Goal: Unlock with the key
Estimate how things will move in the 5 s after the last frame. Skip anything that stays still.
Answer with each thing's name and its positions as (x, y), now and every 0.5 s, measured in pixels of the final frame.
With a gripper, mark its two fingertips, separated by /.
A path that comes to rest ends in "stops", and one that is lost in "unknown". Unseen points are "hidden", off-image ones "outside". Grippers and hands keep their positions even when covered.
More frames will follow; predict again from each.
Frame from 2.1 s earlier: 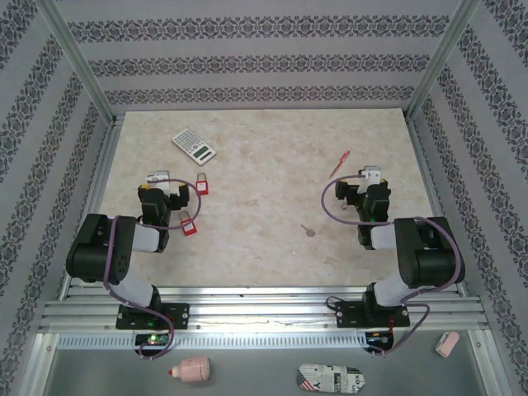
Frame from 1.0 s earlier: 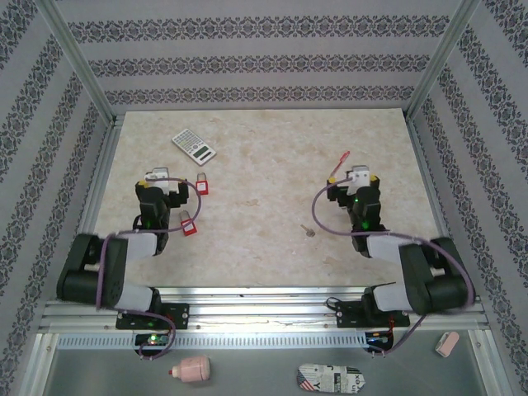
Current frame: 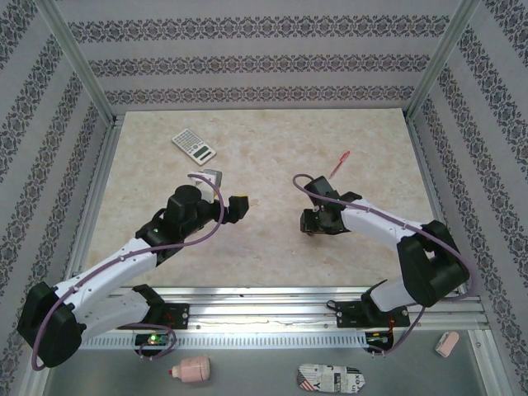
small metal key: (309, 231) hidden hidden hidden hidden hidden hidden hidden hidden hidden (293, 198)
robot's left gripper: (220, 190)/(246, 197) (218, 191)/(244, 199) (218, 191)/(244, 199) (229, 195)/(254, 202) (241, 203)/(263, 203) (240, 198)/(262, 198) (240, 198)/(261, 198) (239, 199)/(260, 199) (243, 203)/(263, 200) (260, 211)/(271, 198) (275, 212)/(279, 197)
robot's right gripper: (306, 226)/(317, 227) (308, 232)/(316, 232) (309, 232)/(313, 232) (309, 230)/(309, 230) (306, 225)/(313, 224) (305, 233)/(313, 232) (305, 227)/(312, 227) (307, 226)/(308, 226) (303, 224)/(304, 224) (305, 209)/(305, 209) (296, 187)/(297, 186)

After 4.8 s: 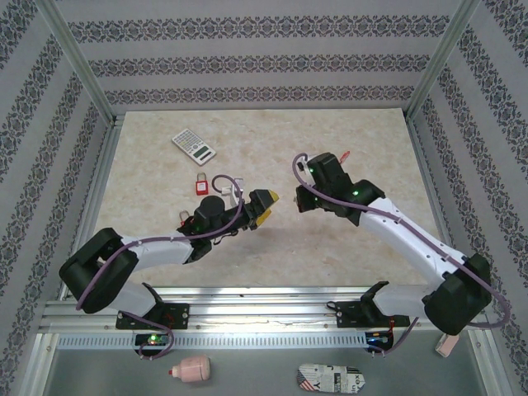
small metal key: (296, 199) (289, 197) (282, 195) (282, 199) (282, 207) (299, 233) (327, 262) stops
robot's left gripper: (270, 210)/(277, 197) (285, 219)/(284, 200) (287, 209)/(280, 186) (288, 202)/(281, 182) (286, 202)/(282, 187) (286, 199)/(284, 192) (267, 202)/(267, 186) (253, 200)/(262, 190) (249, 209)/(258, 198) stops
robot's right gripper: (301, 194)/(301, 194) (289, 180)/(290, 180) (282, 182)/(283, 182) (282, 201)/(283, 201) (286, 204)/(287, 204) (289, 209)/(290, 209) (301, 220)/(319, 221) (329, 252)/(346, 256) (327, 254)/(341, 257) (327, 257)/(339, 259) (326, 257)/(334, 259)

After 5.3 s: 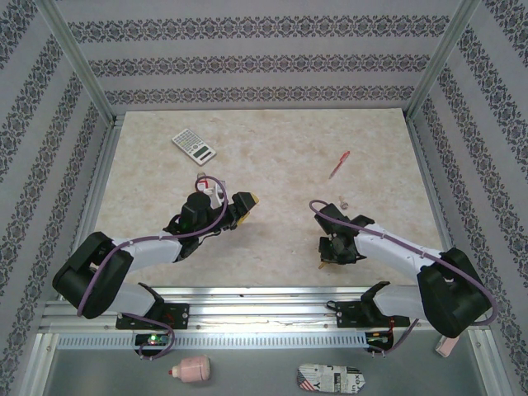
small metal key: (327, 262) (324, 260) (313, 222) (309, 215) (306, 215) (304, 217) (301, 215) (293, 215) (287, 224) (284, 229) (281, 233)
robot's left gripper: (248, 211)/(257, 200) (249, 211)/(258, 201) (283, 215)/(287, 207) (297, 215)/(299, 210) (303, 218)/(305, 214) (304, 223)/(305, 220) (304, 222)/(304, 222) (290, 213)/(290, 213) (278, 230)/(278, 231) stops
robot's right gripper: (327, 258)/(333, 258) (329, 256)/(329, 256) (321, 215)/(321, 215) (315, 210)/(316, 210) (312, 213)/(312, 213) (311, 213)/(312, 213) (312, 215)/(312, 215) (318, 204)/(335, 209) (294, 213)/(304, 212) (281, 228)/(288, 225) (282, 229)/(286, 227)

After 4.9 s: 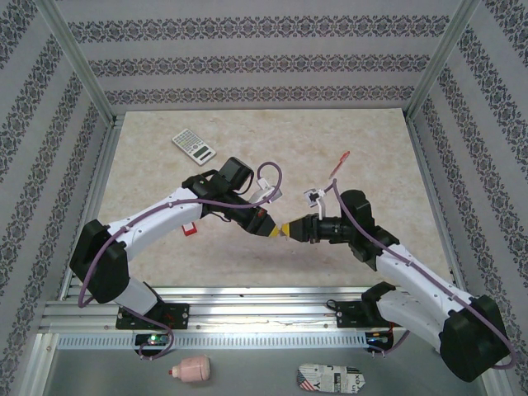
small metal key: (281, 233) (281, 233) (279, 226) (274, 221) (270, 220) stops
red padlock: hidden hidden (202, 185) (202, 185) (202, 185) (203, 185) (201, 185) (194, 185) (190, 185) stops
robot's left gripper: (277, 234)/(277, 234) (278, 234)/(278, 234) (268, 220)/(279, 226) (186, 170)/(213, 171) (190, 182)/(210, 182) (193, 188)/(209, 187) (202, 186)/(203, 186) (209, 183)/(214, 181) (181, 179)/(198, 178) (179, 188)/(193, 187) (183, 191)/(196, 190)
robot's right gripper: (282, 228)/(286, 226) (283, 231)/(284, 231) (283, 229)/(283, 229) (278, 217)/(279, 217) (271, 221)/(272, 221) (273, 225)/(273, 225) (272, 224)/(272, 223) stops

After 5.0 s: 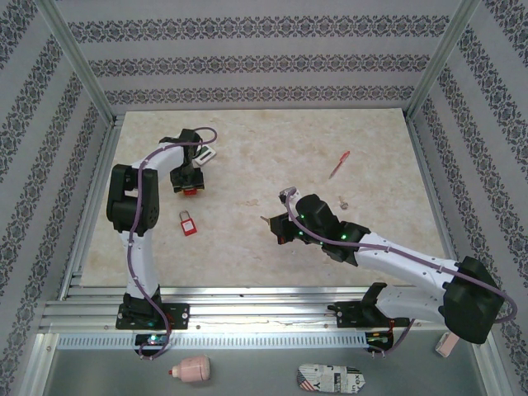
small metal key: (267, 220) (266, 222) (262, 225) (258, 226) (243, 200) (232, 182) (228, 176) (224, 170) (220, 171) stops
red padlock: (190, 185) (191, 186) (191, 186) (191, 186) (206, 168) (213, 158) (211, 161) (208, 163) stops
robot's left gripper: (183, 191)/(196, 190) (182, 191)/(196, 190) (184, 191)/(196, 189) (187, 191)/(196, 189) (207, 167)/(212, 159) (216, 157)/(216, 147) (214, 156)/(213, 147) (210, 167)/(211, 157) stops
robot's right gripper: (270, 221)/(270, 221) (268, 223)/(268, 223) (264, 226)/(265, 226) (261, 228)/(262, 227) (252, 207)/(253, 207) (230, 179)/(230, 179) (224, 175)/(225, 174) (227, 174)/(227, 174) (222, 175)/(223, 175) stops

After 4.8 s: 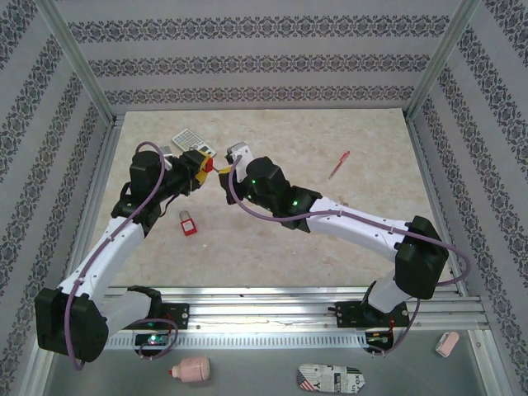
red padlock: (205, 163) (205, 163) (205, 163) (204, 164) (204, 164) (206, 163) (208, 163) (211, 162) (214, 161) (217, 160) (219, 159)
robot's left gripper: (207, 167)/(208, 157) (206, 167)/(207, 157) (206, 167)/(207, 157) (205, 166)/(206, 157) (205, 168)/(206, 159) (206, 166)/(208, 157) (210, 166)/(212, 157) (211, 165)/(213, 156) (217, 164)/(219, 156) (217, 163)/(220, 155) (224, 163)/(229, 154)

